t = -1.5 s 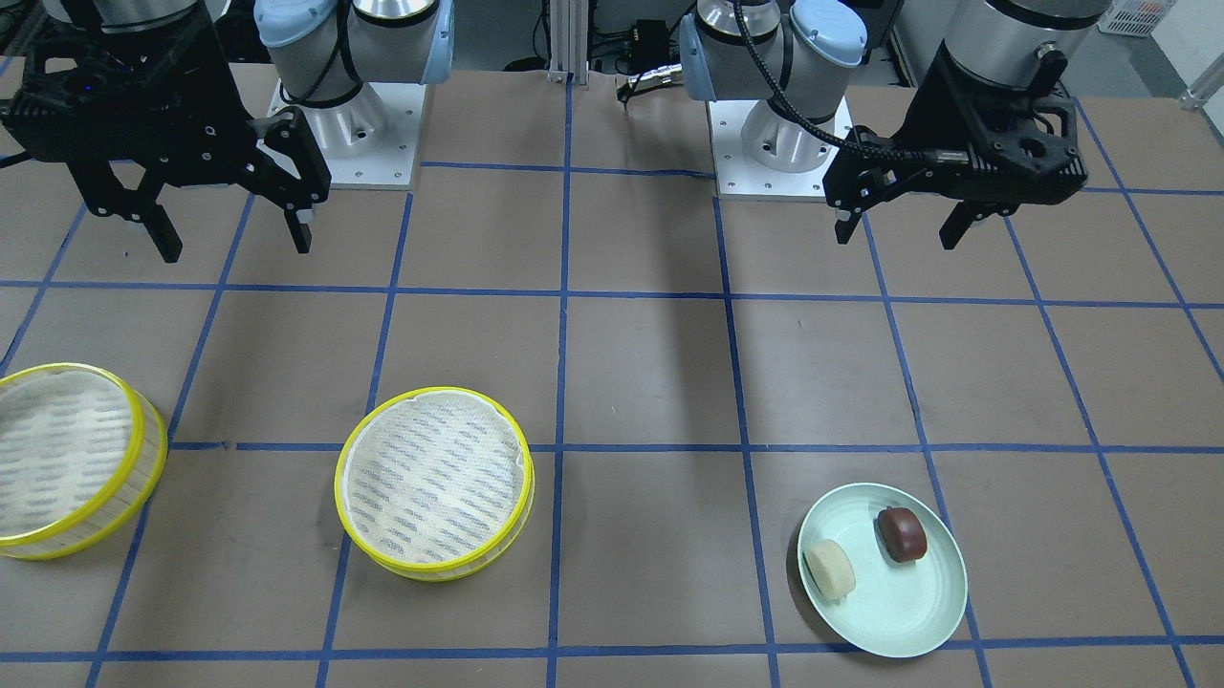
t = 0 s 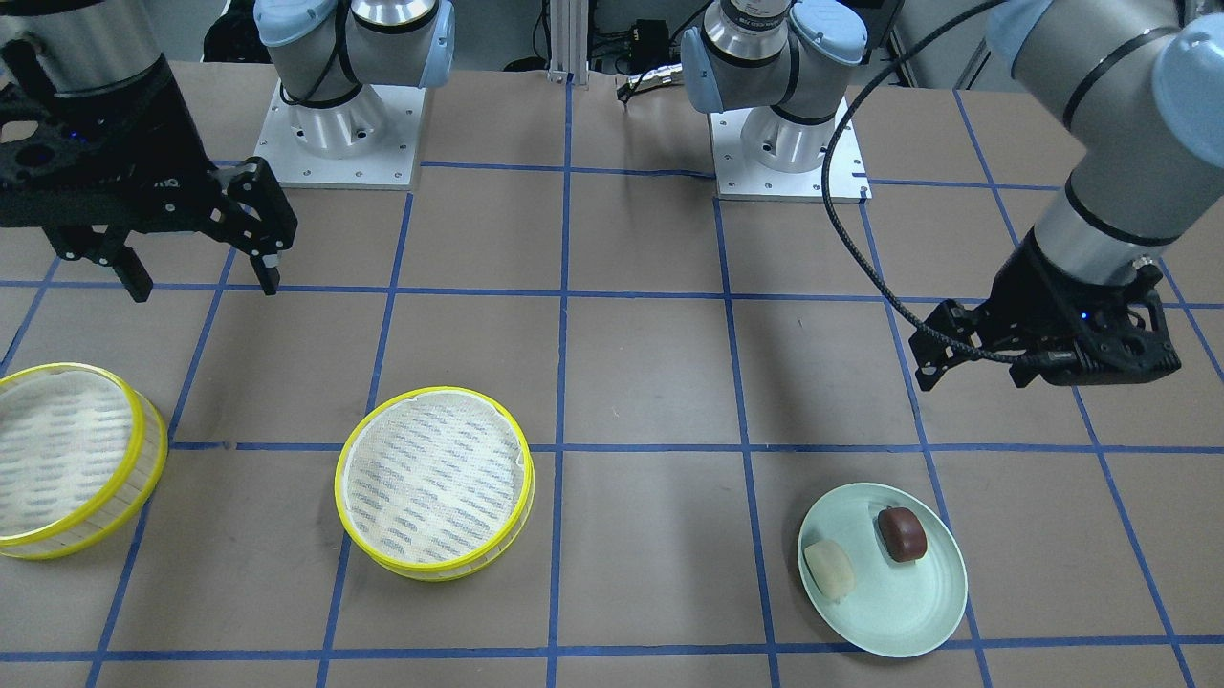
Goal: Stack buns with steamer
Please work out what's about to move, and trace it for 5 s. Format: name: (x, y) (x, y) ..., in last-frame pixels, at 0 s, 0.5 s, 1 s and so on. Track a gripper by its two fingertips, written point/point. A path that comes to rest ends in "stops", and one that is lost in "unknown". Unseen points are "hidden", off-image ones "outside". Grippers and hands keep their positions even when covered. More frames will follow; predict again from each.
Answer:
white bun: (828, 568) (828, 568) (828, 568) (828, 568) (828, 568) (819, 562) (747, 548) (593, 527) (523, 507) (484, 487) (446, 468)
yellow-rimmed steamer tray: (59, 461) (59, 461) (59, 461) (59, 461) (59, 461) (62, 459) (64, 450) (62, 433) (86, 426) (121, 423) (156, 420)
robot's left gripper: (1010, 383)/(924, 387) (957, 491)/(885, 502) (923, 540)/(863, 557) (876, 567)/(826, 588) (855, 572)/(817, 587) (849, 576)/(842, 578) (777, 566)/(770, 569) (614, 546)/(608, 548) (474, 485)/(469, 486) (459, 457)/(441, 462) (516, 462)/(446, 479)
robot's right gripper: (269, 286)/(152, 293) (149, 319)/(34, 326) (9, 363)/outside outside outside outside outside outside outside (27, 427)/(19, 428) (44, 423)/(36, 423)

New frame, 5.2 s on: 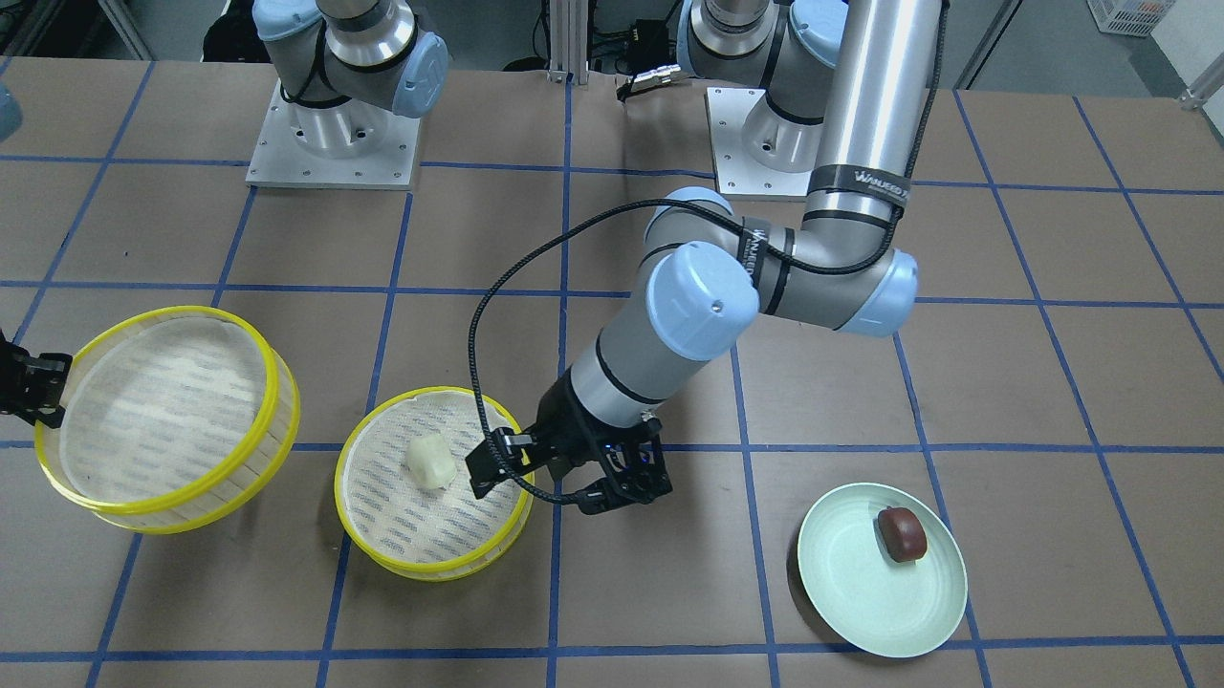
brown bun: (901, 533) (901, 533) (901, 533) (901, 533) (900, 535) (899, 536) (899, 538) (900, 542) (898, 544) (880, 543) (875, 541)
yellow-rimmed steamer tray: (168, 419) (250, 432) (332, 446) (414, 459) (421, 463) stops
robot's left gripper: (552, 478)/(481, 493) (737, 494)/(662, 498) (911, 482)/(830, 482) (937, 497)/(864, 497) (933, 530)/(865, 532) (912, 538)/(870, 540) (906, 543)/(893, 544) (914, 545)/(903, 546) (894, 546)/(886, 547) (875, 544)/(867, 546) (871, 544)/(863, 546)
robot's right gripper: (60, 419)/(52, 419) (182, 407)/(175, 407) (326, 430)/(319, 429) (327, 441)/(319, 441) (307, 445)/(300, 444) (324, 442)/(317, 441) (328, 448)/(319, 446) (344, 450)/(305, 446) (354, 440)/(304, 434) (355, 420)/(304, 414) (370, 401)/(319, 395)

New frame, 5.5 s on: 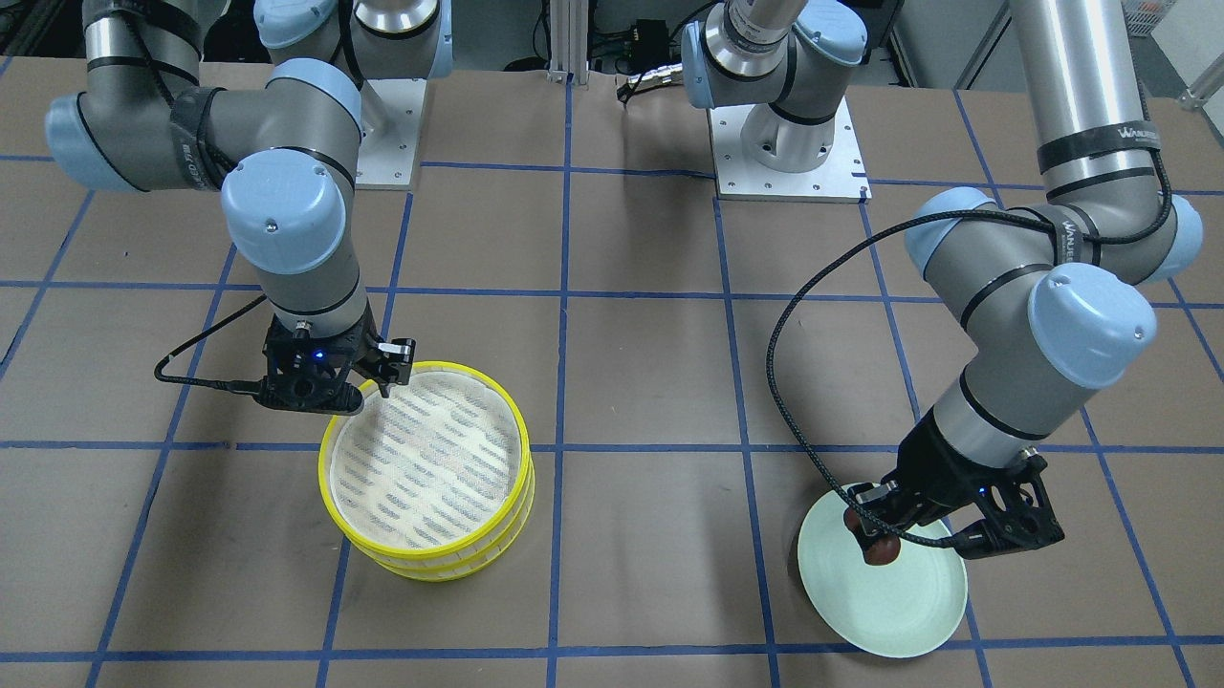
brown bun: (874, 539) (884, 537) (894, 536) (847, 528) (741, 512) (635, 486) (530, 460) (482, 441) (480, 430) stops
robot's left gripper: (872, 542)/(864, 544) (878, 542)/(870, 543) (894, 539)/(886, 541) (872, 536)/(863, 538) (733, 516)/(724, 518) (558, 472)/(549, 474) (483, 451)/(472, 453) (494, 446)/(439, 453) (494, 431)/(420, 443) (557, 438)/(480, 447) (736, 438)/(652, 442)
robot's right gripper: (385, 387)/(331, 383) (363, 354)/(296, 352) (375, 245)/(295, 251) (355, 200)/(267, 204) stops

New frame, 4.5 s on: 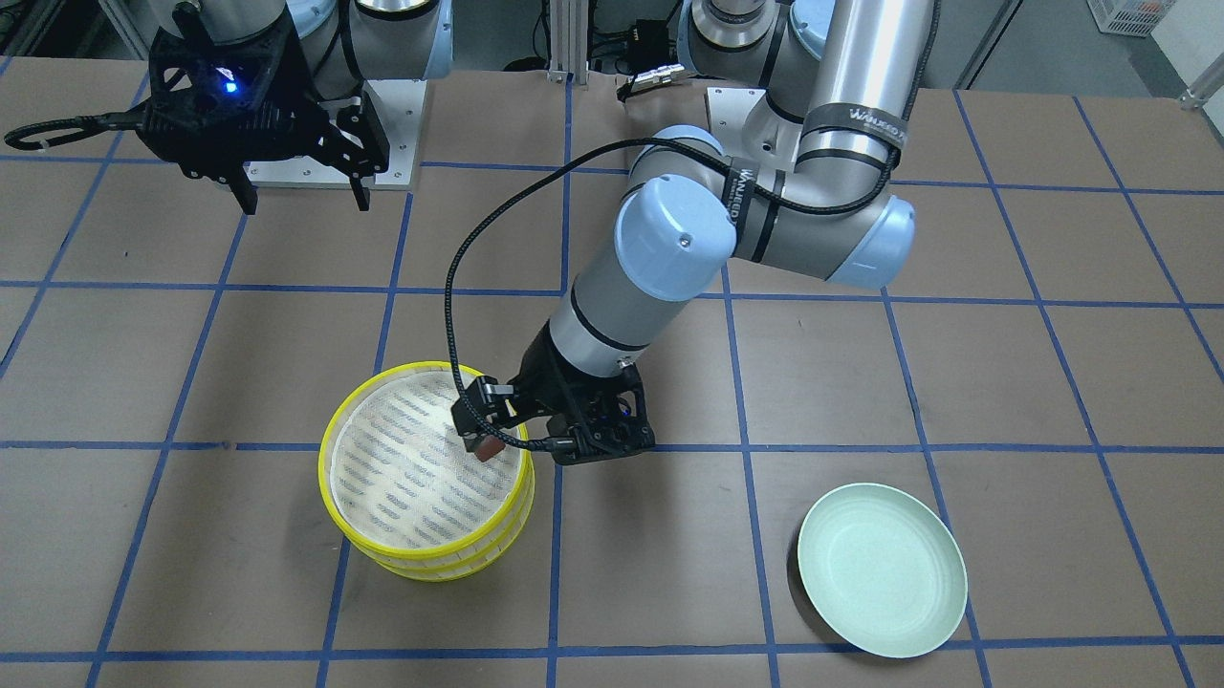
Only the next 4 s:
robot's left gripper: (550, 437)/(472, 446) (728, 441)/(643, 444) (880, 354)/(789, 359) (903, 259)/(811, 262) (902, 243)/(811, 246) stops
robot's right gripper: (362, 206)/(259, 210) (362, 206)/(259, 210) (362, 206)/(259, 210) (360, 207)/(257, 211) (336, 216)/(232, 218) stops

